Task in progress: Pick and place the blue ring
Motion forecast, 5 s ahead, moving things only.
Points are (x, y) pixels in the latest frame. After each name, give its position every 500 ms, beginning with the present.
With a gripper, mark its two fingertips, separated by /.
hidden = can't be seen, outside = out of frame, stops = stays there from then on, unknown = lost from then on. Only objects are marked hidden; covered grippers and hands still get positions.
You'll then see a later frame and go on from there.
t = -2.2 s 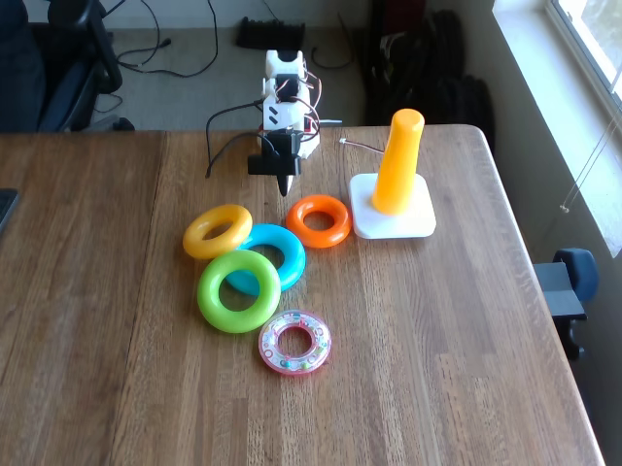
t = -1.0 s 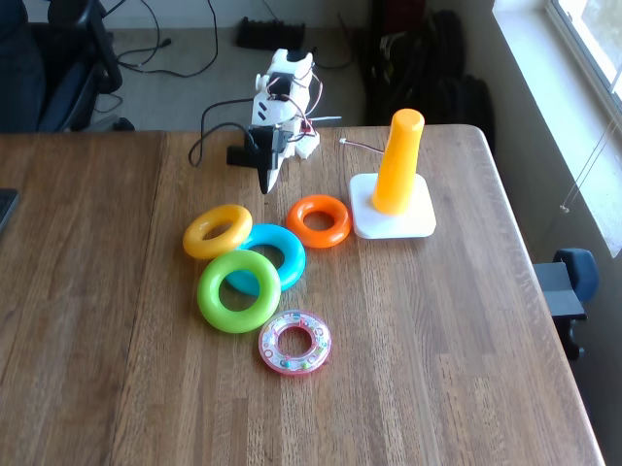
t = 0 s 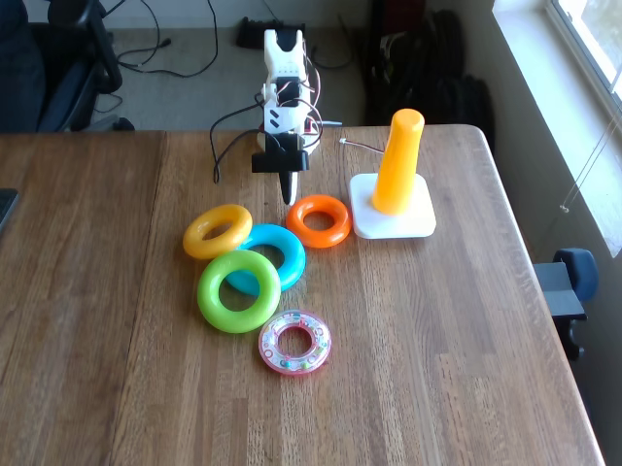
blue ring: (263, 259) (258, 267) (247, 276) (231, 285) (232, 279) (235, 267) (237, 259) (237, 257) (238, 255) (236, 232) (234, 209)
yellow ring: (218, 231) (214, 234) (207, 239) (198, 244) (199, 240) (199, 231) (199, 224) (199, 223) (199, 221) (209, 222) (219, 222)
green ring: (239, 291) (235, 296) (224, 304) (207, 316) (206, 316) (206, 313) (206, 311) (206, 312) (206, 313) (206, 315) (207, 318)
robot gripper: (288, 205)/(292, 204) (276, 232)/(284, 226) (260, 255)/(271, 246) (242, 267)/(256, 256) (244, 264)/(257, 250) (247, 259)/(260, 239) (248, 257)/(262, 233) (249, 255)/(262, 231) (250, 254)/(262, 229) (248, 231)/(262, 212) (247, 208)/(261, 194)

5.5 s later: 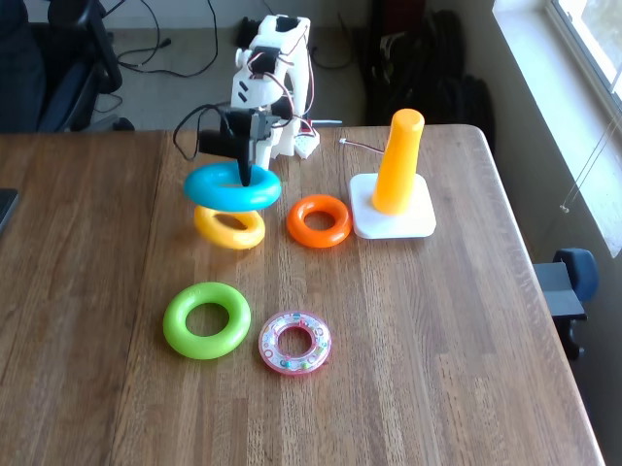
blue ring: (232, 186) (283, 153) (334, 119) (385, 85) (391, 98) (397, 111) (401, 126) (400, 148) (398, 170) (395, 187) (393, 197)
yellow ring: (229, 222) (230, 229) (230, 237) (230, 244) stops
robot gripper: (246, 185)/(260, 177) (290, 153)/(295, 148) (334, 121)/(329, 119) (378, 88)/(363, 90) (382, 101)/(368, 101) (386, 114)/(372, 111) (390, 125)/(375, 121) (393, 130)/(376, 127) (395, 135)/(378, 133) (396, 137)/(377, 136) (387, 142)/(371, 141)

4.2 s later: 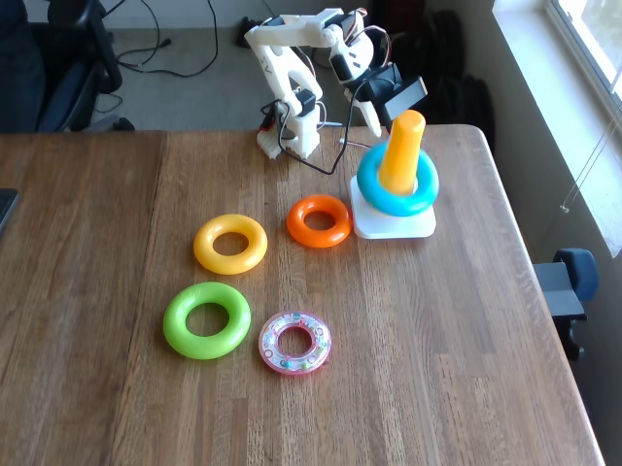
blue ring: (398, 179) (394, 192) (393, 197) stops
robot gripper: (397, 137)/(378, 136) (395, 138)/(377, 137) (372, 151)/(362, 150) (337, 165)/(335, 163) (306, 124)/(305, 126) (299, 108)/(299, 111) (283, 140)/(285, 139) (265, 173)/(269, 170) (256, 188)/(260, 185) (258, 193)/(262, 190) (261, 197)/(265, 194)

